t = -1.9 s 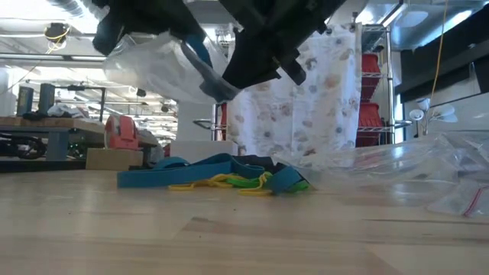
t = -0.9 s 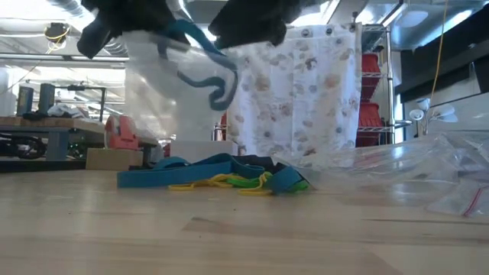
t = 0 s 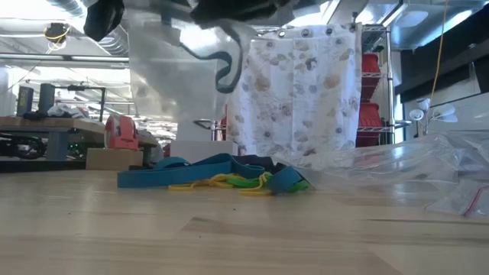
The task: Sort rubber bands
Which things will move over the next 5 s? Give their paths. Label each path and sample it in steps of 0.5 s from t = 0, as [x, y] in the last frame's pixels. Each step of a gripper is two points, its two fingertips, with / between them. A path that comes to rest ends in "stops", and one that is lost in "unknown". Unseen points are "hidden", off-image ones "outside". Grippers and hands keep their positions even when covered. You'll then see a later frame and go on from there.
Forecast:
clear zip bag: [189, 64] [193, 73] [184, 70] [177, 69] [180, 72] [183, 84] [179, 99] [184, 96] [170, 92] [162, 98] [153, 105]
blue rubber band: [206, 43] [191, 47] [189, 57] [185, 60] [189, 71] [192, 98] [193, 122] [205, 119] [180, 112] [168, 120] [162, 119]
robot's left gripper: [194, 17]/[194, 17] [192, 18]/[192, 18] [188, 20]/[188, 20] [190, 19]/[190, 19] [196, 13]/[196, 13] [203, 34]/[203, 34] [191, 56]/[191, 56] [197, 52]/[197, 52] [201, 44]/[201, 44] [197, 48]/[197, 48] [155, 56]/[155, 56]
robot's right gripper: [195, 18]/[201, 24] [204, 17]/[212, 22] [214, 15]/[213, 15] [224, 43]/[224, 43] [193, 8]/[193, 8] [186, 49]/[186, 49] [203, 68]/[204, 69] [194, 49]/[199, 54] [164, 63]/[165, 64] [150, 73]/[152, 75] [223, 54]/[222, 61]

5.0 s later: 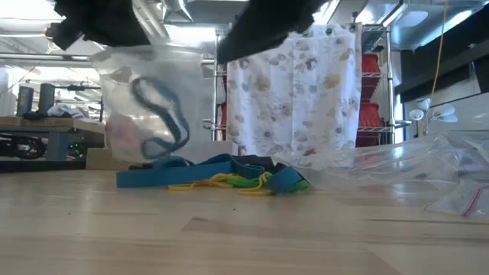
clear zip bag: [153, 105] [156, 98] [158, 91] [163, 84] [173, 76] [179, 69] [187, 60] [182, 60] [166, 62] [108, 67] [93, 80]
blue rubber band: [162, 119] [167, 115] [172, 111] [178, 106] [189, 100] [198, 93] [206, 76] [196, 80] [173, 89] [99, 99] [80, 116]
blue rubber band: [283, 177] [275, 149] [268, 120] [262, 98] hidden [197, 8] [198, 23] [188, 27] [164, 59] [105, 89] [96, 96]
robot's left gripper: [155, 56]/[155, 56] [150, 51]/[150, 51] [151, 51]/[151, 51] [163, 39]/[163, 39] [173, 28]/[173, 28] [176, 22]/[176, 22] [185, 2]/[185, 2] [180, 3]/[180, 3] outside [103, 30]/[103, 30] [99, 43]/[99, 43]
robot's right gripper: [223, 54]/[222, 61] [284, 170]/[266, 162] [279, 184]/[277, 183] outside outside outside outside outside outside [229, 54]/[227, 60] [212, 144]/[209, 138]

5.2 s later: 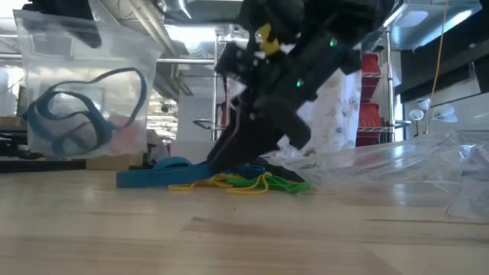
clear zip bag: [87, 86] [90, 83] [98, 81] [103, 83] [103, 88] [105, 87] [107, 85] [107, 85] [107, 85] stops
blue rubber band: [73, 123] [76, 124] [84, 124] [91, 127] [89, 134] [91, 133] [96, 131] [96, 131] [97, 131] [98, 130] [100, 130]
blue rubber band: [92, 99] [96, 100] [107, 96] [111, 99] [110, 107] [112, 104] [116, 101] stops
blue rubber band: [188, 174] [198, 154] [238, 108] [260, 173] [263, 178] [262, 178] [261, 178] [262, 179] [270, 182] [276, 183] [276, 184]
yellow rubber band: [218, 181] [219, 164] [253, 130] [295, 174] [312, 175] [312, 176] [311, 177] [311, 177] [318, 179] [322, 179] [322, 179]
yellow rubber band: [243, 184] [244, 182] [247, 181] [272, 192] [274, 192] [274, 192] [274, 192] [275, 192] [278, 194] stops
crumpled clear plastic bag: [382, 161] [384, 161] [388, 158] [398, 148] [403, 153] [404, 153] [405, 153] [407, 153] [416, 153] [421, 153] [422, 153]
robot's left gripper: [99, 45]/[99, 45] [100, 45]/[100, 45] [109, 37]/[109, 37] [112, 39]/[112, 39] [113, 47]/[113, 47] [113, 46]/[113, 46] [117, 42]/[117, 42] stops
robot's right gripper: [212, 171]/[210, 162] [216, 135]/[215, 134] [243, 62]/[243, 62] [282, 106]/[280, 111] [290, 120]/[276, 123] [291, 151]/[269, 147] [281, 183]/[263, 165] [282, 187]/[260, 171] [289, 187]/[266, 177] [318, 170]/[284, 177] [332, 177]/[290, 179]

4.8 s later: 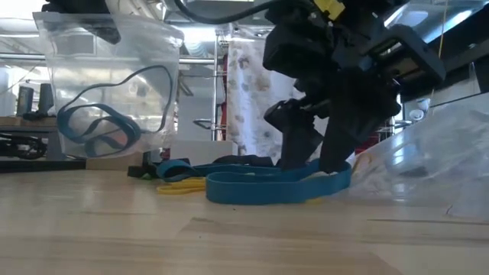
clear zip bag: [110, 84] [112, 83] [113, 83] [114, 82] [125, 80] [161, 78] [170, 84] [140, 100] [142, 104] stops
blue rubber band: [99, 130] [102, 129] [103, 129] [104, 128] [117, 129] [156, 136] [165, 145] [133, 159] stops
blue rubber band: [119, 102] [120, 102] [121, 102] [122, 102] [136, 100] [177, 98] [186, 104] [153, 123] stops
blue rubber band: [277, 184] [275, 184] [274, 183] [273, 170] [260, 88] [249, 11] hidden [299, 88] [298, 181] stops
yellow rubber band: [280, 194] [279, 193] [279, 193] [274, 183] [235, 129] [195, 80] hidden [287, 179] [290, 207] stops
robot's left gripper: [119, 41]/[119, 41] [120, 41]/[120, 41] [121, 40]/[121, 40] [121, 40]/[121, 40] [130, 35]/[130, 35] [166, 33]/[166, 33] [171, 27]/[171, 27] [136, 69]/[136, 69] [141, 70]/[141, 70] stops
robot's right gripper: [325, 168]/[288, 176] [315, 193]/[282, 182] [295, 187]/[289, 185] [294, 192]/[293, 192] [265, 76]/[265, 76] outside outside [300, 115]/[300, 115] [314, 175]/[307, 175] [306, 178]/[290, 174] [287, 183]/[286, 182]

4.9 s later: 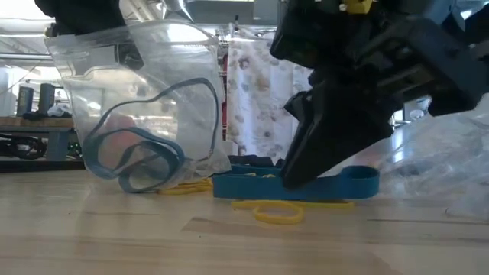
clear zip bag: [142, 104] [143, 103] [153, 95] [164, 86] [177, 82] [178, 83] [171, 77] [164, 66] [173, 63] [180, 65] [173, 69]
blue rubber band: [134, 159] [135, 159] [145, 153] [155, 147] [171, 142] [171, 141] [157, 130] [142, 111] [152, 106] [161, 109] [153, 116]
blue rubber band: [154, 125] [155, 125] [167, 119] [179, 112] [193, 109] [190, 110] [178, 105] [167, 95] [176, 92] [184, 93] [174, 99]
blue rubber band: [296, 183] [296, 184] hidden hidden hidden [210, 19] [207, 27] [202, 39] [206, 40] [201, 52] [193, 76]
crumpled clear plastic bag: [422, 154] [422, 154] [417, 155] [413, 156] stops
robot's left gripper: [141, 69]/[141, 69] [144, 66]/[144, 66] [146, 63]/[146, 63] [160, 46]/[160, 46] [178, 37]/[178, 37] [189, 26]/[189, 26] [174, 11]/[174, 11] [188, 10]/[188, 10] [190, 9]/[190, 9] [186, 13]/[186, 13] [187, 13]/[187, 13]
robot's right gripper: [289, 183]/[285, 182] [291, 191]/[288, 190] [287, 155]/[287, 155] outside outside outside [207, 46]/[207, 46] [210, 54]/[210, 54] [196, 24]/[199, 29] outside [209, 15]/[211, 20]

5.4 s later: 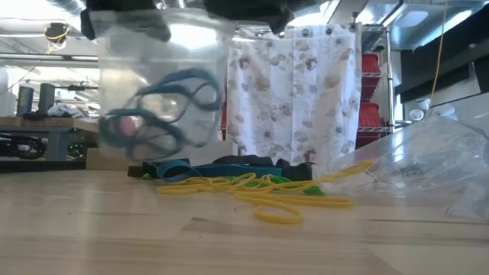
clear zip bag: [160, 82] [112, 81] [110, 81] [109, 81] [108, 80] [113, 78] [116, 78] [108, 81] stops
blue rubber band: [142, 134] [87, 128] [85, 129] [84, 130] [83, 130] [90, 131] [92, 136] [82, 140] stops
blue rubber band: [162, 115] [109, 116] [107, 116] [106, 116] [106, 116] [113, 116] [116, 119] [107, 122] stops
blue rubber band: [188, 87] [128, 93] [127, 93] [126, 92] [126, 91] [133, 90] [138, 91] [131, 93] stops
blue rubber band: [234, 171] [234, 171] [234, 170] [235, 169] [239, 158] [252, 93] [262, 82] [269, 148] [258, 179] [253, 192] [252, 192]
green rubber band: [244, 181] [244, 181] [244, 180] [244, 180] [246, 169] [253, 109] [250, 116] [241, 192] hidden hidden hidden
robot's left gripper: [170, 38]/[170, 38] [130, 37]/[130, 37] [122, 35]/[122, 35] [123, 35]/[123, 35] [123, 35]/[123, 35] [128, 29]/[128, 29] [128, 31]/[128, 31] stops
robot's right gripper: [207, 8]/[209, 16] [241, 105]/[245, 110] [227, 165]/[234, 165] [226, 173]/[232, 171] [229, 156]/[229, 156] [243, 67]/[243, 67] [268, 72]/[268, 72] [253, 150]/[252, 150] [259, 152]/[246, 154] [254, 166]/[249, 164] [260, 186]/[258, 185]

